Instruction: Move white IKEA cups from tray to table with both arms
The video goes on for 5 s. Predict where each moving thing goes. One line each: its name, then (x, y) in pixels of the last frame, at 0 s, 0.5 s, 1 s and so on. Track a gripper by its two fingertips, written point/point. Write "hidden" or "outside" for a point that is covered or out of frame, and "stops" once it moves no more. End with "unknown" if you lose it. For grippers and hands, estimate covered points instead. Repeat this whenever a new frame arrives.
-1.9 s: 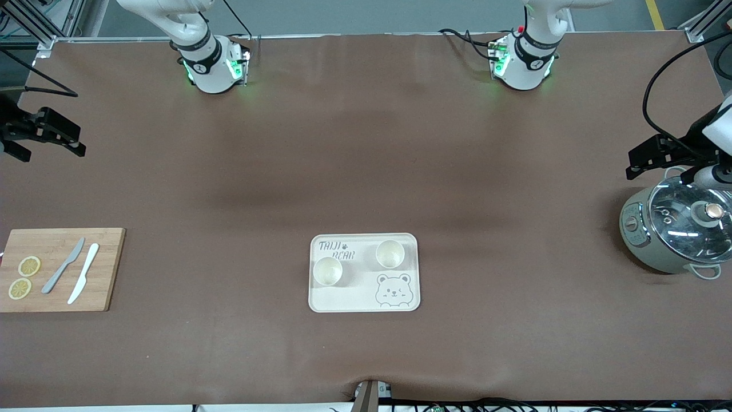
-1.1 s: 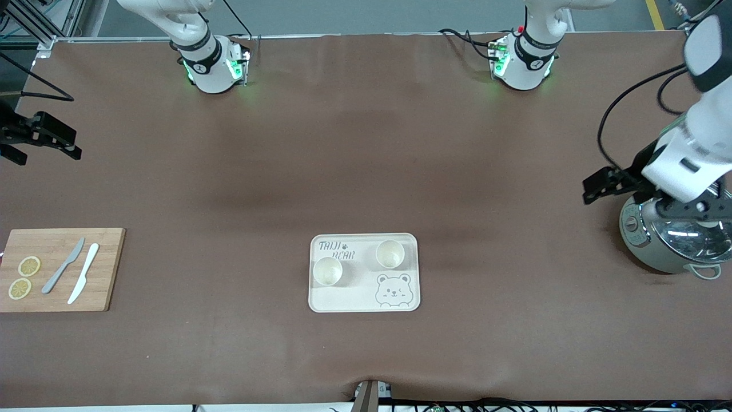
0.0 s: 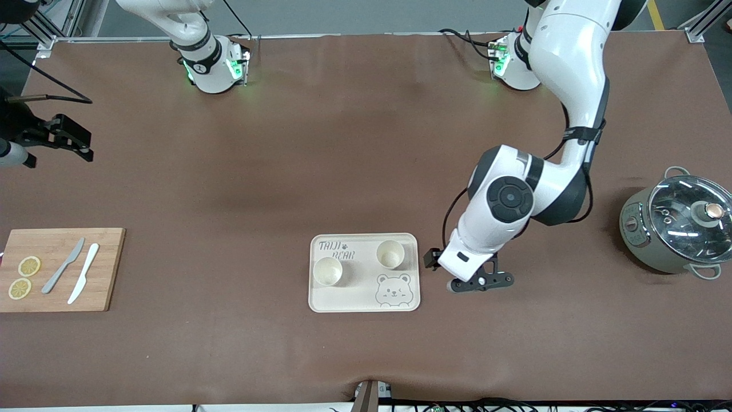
white cup: (390, 254) (390, 254) (390, 254) (390, 254) (390, 254) (391, 256) (406, 252) (444, 231) (488, 205) (508, 188) (520, 184)
robot's left gripper: (433, 267)/(469, 263) (402, 262)/(434, 256) (387, 260)/(418, 254) (386, 260)/(417, 253) (392, 263)/(409, 259) (399, 262)/(401, 261) (412, 253)/(414, 253) (454, 231)/(455, 231) (505, 205)/(507, 205) (520, 188)/(521, 188) (531, 188)/(532, 188)
robot's right gripper: (38, 164)/(90, 158) (93, 182)/(138, 175) (175, 217)/(216, 214) (233, 240)/(270, 240) (255, 261)/(291, 262) (281, 265)/(316, 263) (282, 273)/(317, 271) (284, 278)/(318, 274) (286, 277)/(319, 273) (292, 278)/(325, 274) (296, 278)/(328, 273)

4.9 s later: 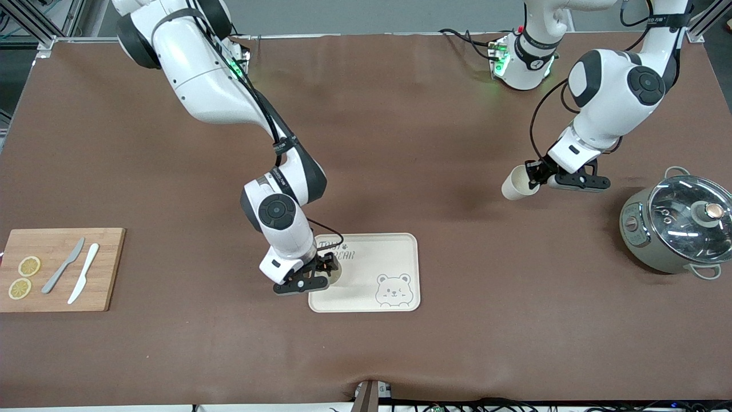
white cup: (327, 271) (327, 271) (327, 271) (327, 271) (326, 271) (306, 272) (252, 267) (191, 252) (156, 246) (162, 255) (171, 260)
white cup: (520, 182) (519, 189) (518, 194) (518, 196) stops
robot's left gripper: (530, 187)/(532, 187) (530, 195)/(531, 195) (527, 197)/(528, 197) (528, 197)/(529, 197) (526, 201)/(528, 201) (526, 202)/(527, 202) (526, 204)/(527, 204) (518, 205)/(537, 207) (517, 206)/(548, 208) (534, 206)/(565, 209) (577, 216)/(614, 219)
robot's right gripper: (296, 278)/(328, 273) (296, 278)/(328, 273) (308, 277)/(328, 273) (318, 276)/(324, 275) (322, 277)/(323, 277) (299, 280)/(300, 280) (249, 273)/(250, 273) (190, 253)/(191, 253) (127, 253)/(127, 252) (150, 261)/(151, 260) (159, 267)/(160, 267)

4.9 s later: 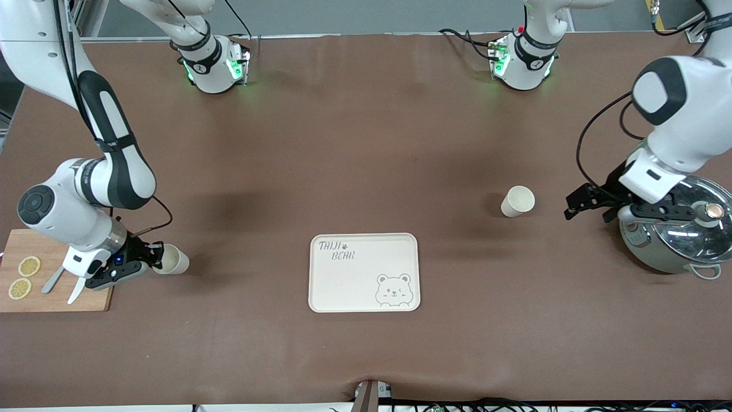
robot's left gripper: (567, 217)/(603, 220) (599, 209)/(640, 209) (599, 189)/(642, 187) (597, 179)/(640, 177) (624, 160)/(669, 155) (631, 167)/(676, 161) (619, 157)/(666, 154) (628, 178)/(675, 176) (625, 185)/(672, 184) (615, 183)/(662, 184) (615, 183)/(662, 184)
robot's right gripper: (158, 266)/(159, 266) (163, 269)/(164, 269) (165, 269)/(166, 269) (165, 269)/(166, 269) (166, 269)/(167, 269) (168, 270)/(169, 270) (158, 274)/(175, 267) (120, 245)/(156, 232) (77, 184)/(119, 175) (71, 173)/(115, 165) (75, 173)/(120, 165)

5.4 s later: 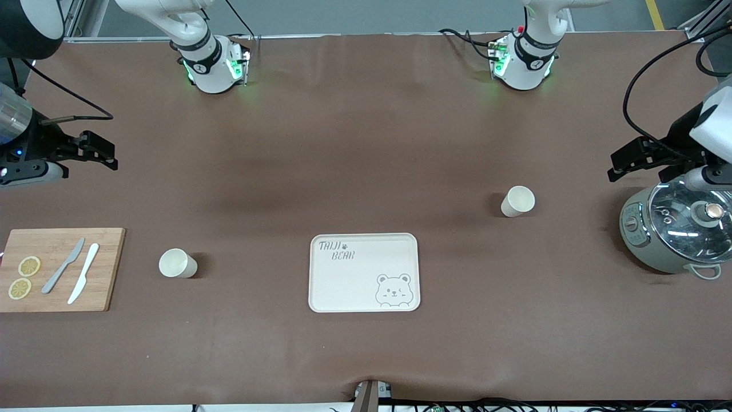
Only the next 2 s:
robot's right gripper: (70, 173)/(115, 166) (69, 173)/(114, 166) (66, 175)/(112, 167) (29, 171)/(78, 167) (20, 166)/(68, 164)

